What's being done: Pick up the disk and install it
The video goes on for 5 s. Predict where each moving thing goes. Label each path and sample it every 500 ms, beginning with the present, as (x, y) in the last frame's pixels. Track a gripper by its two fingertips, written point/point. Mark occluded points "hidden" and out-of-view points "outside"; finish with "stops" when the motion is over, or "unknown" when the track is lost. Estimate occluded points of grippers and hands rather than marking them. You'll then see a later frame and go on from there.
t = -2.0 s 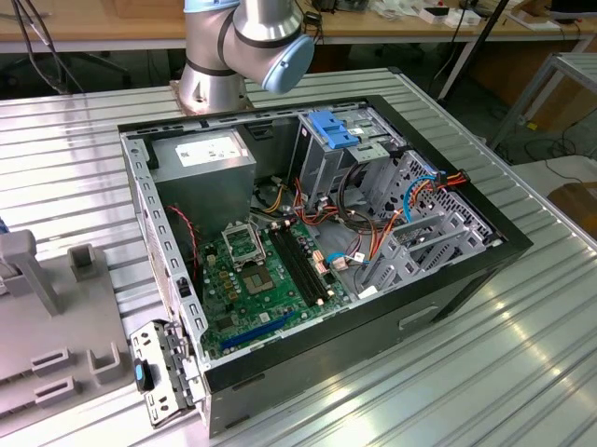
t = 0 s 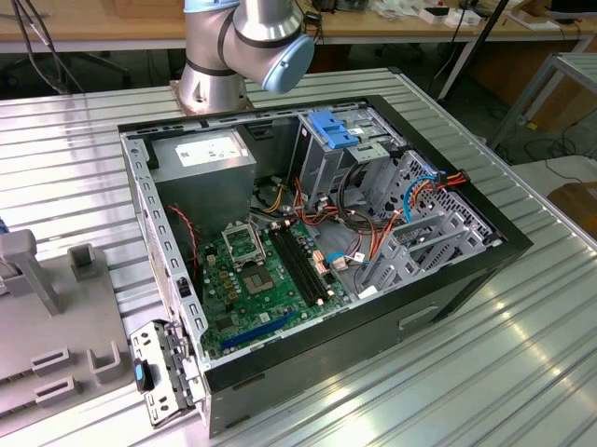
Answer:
hard disk in blue caddy: (3, 256) (3, 256) (3, 256) (3, 256) (3, 256) (2, 249) (2, 240) (1, 232) (0, 223) hidden hidden

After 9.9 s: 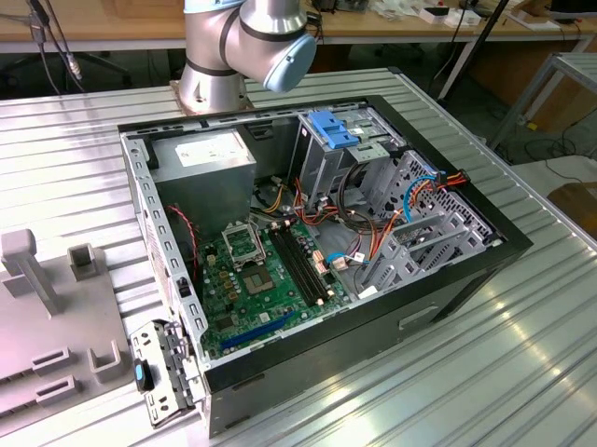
hard disk in blue caddy: hidden hidden hidden (1, 69) (2, 54) (4, 47) (7, 41) (11, 38) (15, 35) (21, 32) (28, 30)

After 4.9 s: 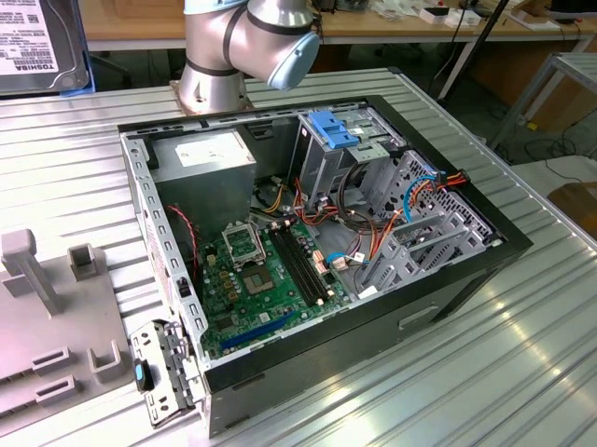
hard disk in blue caddy: (26, 30) (34, 29) (44, 28) (55, 27) (66, 26) (78, 26) (90, 25) (104, 25) (119, 24) (134, 23) (145, 23)

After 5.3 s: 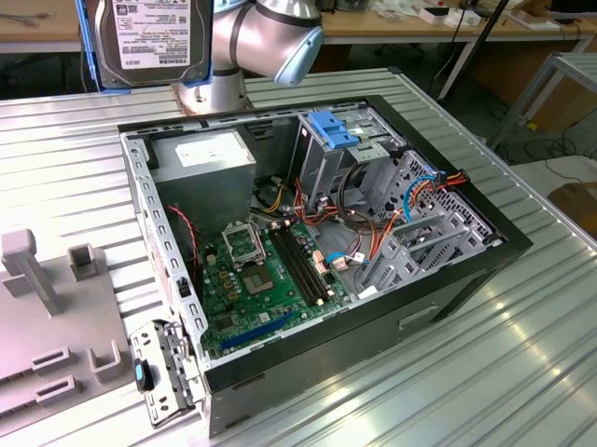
hard disk in blue caddy: (151, 22) (166, 22) (181, 22) (197, 22) (218, 23) (244, 24) (266, 24) (267, 24) (270, 26) (273, 29) (276, 31)

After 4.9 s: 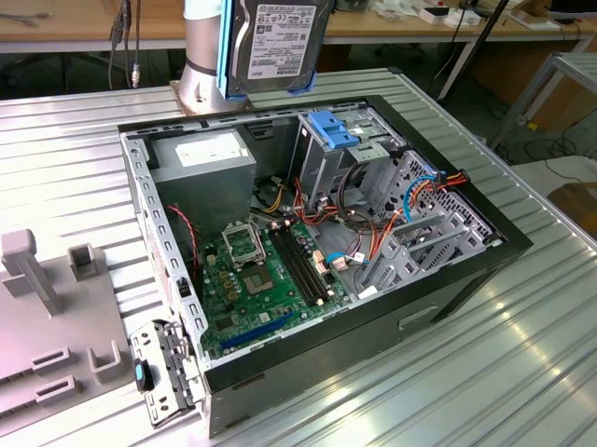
hard disk in blue caddy: (276, 31) (277, 32) (279, 33) (280, 34) (281, 35) (283, 37) (285, 39) (289, 43) (292, 46) (295, 50) (299, 53)
gripper: outside outside outside outside outside outside outside outside outside/(285, 3) outside/(289, 7) outside/(292, 11)

